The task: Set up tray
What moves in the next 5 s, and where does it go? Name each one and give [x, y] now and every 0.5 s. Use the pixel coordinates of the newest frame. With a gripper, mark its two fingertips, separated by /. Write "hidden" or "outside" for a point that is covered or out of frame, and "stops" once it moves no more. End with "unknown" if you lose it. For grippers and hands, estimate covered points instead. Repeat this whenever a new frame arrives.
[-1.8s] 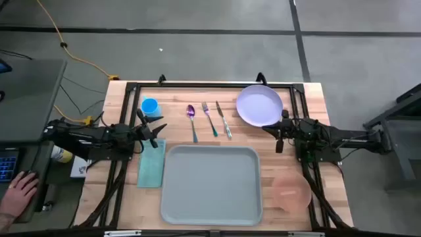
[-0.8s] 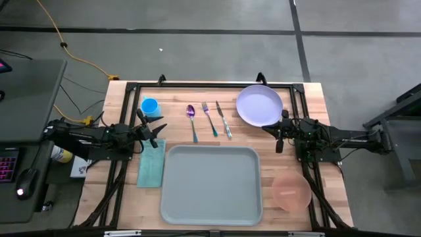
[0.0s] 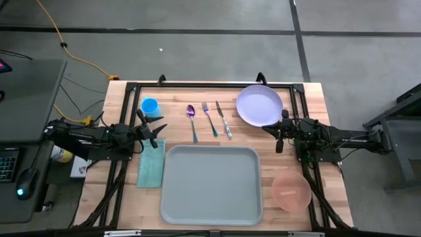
robot's left gripper: [165, 118]/[168, 126] [168, 127]/[170, 136] [167, 123]/[169, 131] [160, 111]/[164, 120] [146, 98]/[150, 105] [150, 106]/[154, 112] [139, 100]/[144, 103] [138, 100]/[144, 103] [141, 102]/[147, 105] [145, 102]/[151, 105] [148, 97]/[154, 101]
robot's right gripper: [261, 127]/[261, 127] [261, 127]/[261, 127] [261, 127]/[261, 127] [261, 125]/[261, 125] [265, 115]/[265, 115] [269, 101]/[269, 101] [270, 105]/[270, 104] [269, 105]/[269, 105] [267, 102]/[267, 102] [266, 106]/[266, 106] [265, 107]/[265, 107]

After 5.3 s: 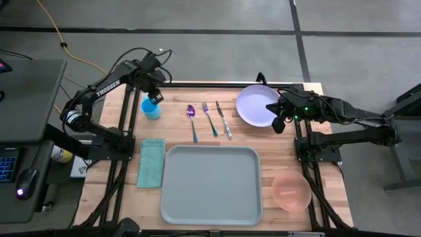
blue cup: [151, 108] [151, 108] [151, 108] [151, 109] [151, 109] [152, 109] [160, 108] [188, 106] [207, 121] [227, 137] [241, 149]
robot's left gripper: [155, 89]/[158, 95] [149, 102]/[153, 108] [150, 103]/[156, 108] [150, 109]/[156, 113] [153, 109]/[159, 113] [156, 110]/[158, 112] [164, 114]/[164, 114] [189, 108]/[189, 108] [204, 138]/[204, 138] [222, 142]/[222, 142] [229, 152]/[229, 152]
robot's right gripper: [265, 107]/[265, 107] [265, 107]/[265, 107] [264, 110]/[264, 110] [264, 112]/[264, 112] [263, 114]/[263, 114] [263, 114]/[263, 114] [263, 113]/[263, 113] [263, 113]/[264, 113] [269, 109]/[269, 109] [282, 104]/[282, 104] [287, 105]/[287, 105]

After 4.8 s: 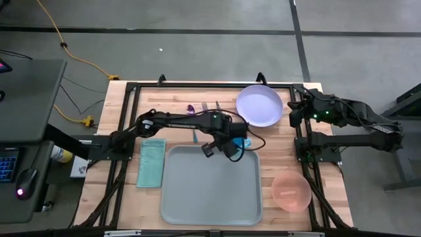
blue cup: [238, 146] [244, 154] stops
robot's left gripper: [226, 148]/[226, 148] [232, 155]/[232, 155] [232, 155]/[232, 155] [235, 158]/[234, 158] [236, 157]/[235, 158] [238, 158]/[236, 158] [238, 158]/[237, 158] [239, 157]/[235, 157] [240, 154]/[235, 156] [241, 152]/[236, 154] [241, 118]/[238, 124]

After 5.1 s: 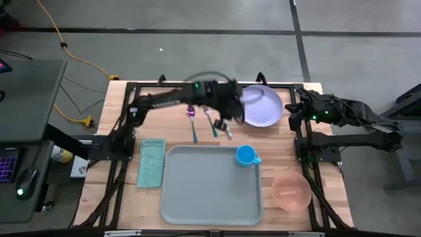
robot's left gripper: [238, 108]/[236, 114] [218, 63]/[219, 70] [197, 49]/[198, 56] [184, 71]/[185, 77] [161, 84]/[164, 89] [154, 88]/[157, 94] stops
robot's right gripper: [284, 106]/[284, 106] [281, 102]/[281, 102] [271, 98]/[271, 98] [257, 93]/[257, 93] [247, 101]/[247, 101] [246, 107]/[246, 107] [245, 108]/[245, 108] [242, 109]/[246, 105] [242, 118]/[248, 112] [240, 119]/[245, 114] [241, 118]/[243, 116]

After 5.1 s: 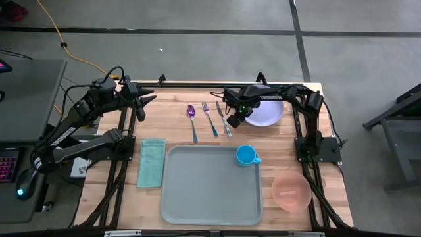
lavender plate: [259, 105] [260, 105] [261, 103] [258, 101] [239, 93] [217, 108] [206, 153] [220, 181] [235, 191] [232, 188] [229, 186]
robot's right gripper: [241, 118]/[243, 116] [243, 120]/[243, 120] [244, 118]/[244, 118] [248, 114]/[248, 114] [233, 109]/[233, 109] [212, 139]/[212, 139] [214, 181]/[214, 181] [229, 207]/[229, 207] [240, 218]/[240, 218] [232, 214]/[232, 214] [231, 214]/[231, 214]

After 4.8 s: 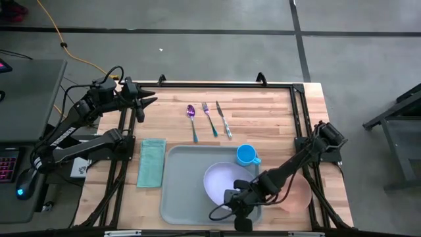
translucent pink bowl: [291, 192] [291, 192] [291, 192] [291, 192] [291, 192] [291, 192] [291, 192] [291, 190] [289, 181] [261, 161] [240, 173]
robot's right gripper: [231, 214]/[231, 214] [230, 211]/[230, 209] [232, 214]/[232, 209] [247, 204]/[249, 200] [272, 194]/[275, 190] [272, 204]/[278, 200] [270, 201]/[277, 195] [276, 200]/[277, 200] [276, 196]/[276, 196] [253, 177]/[253, 177] [229, 202]/[229, 202]

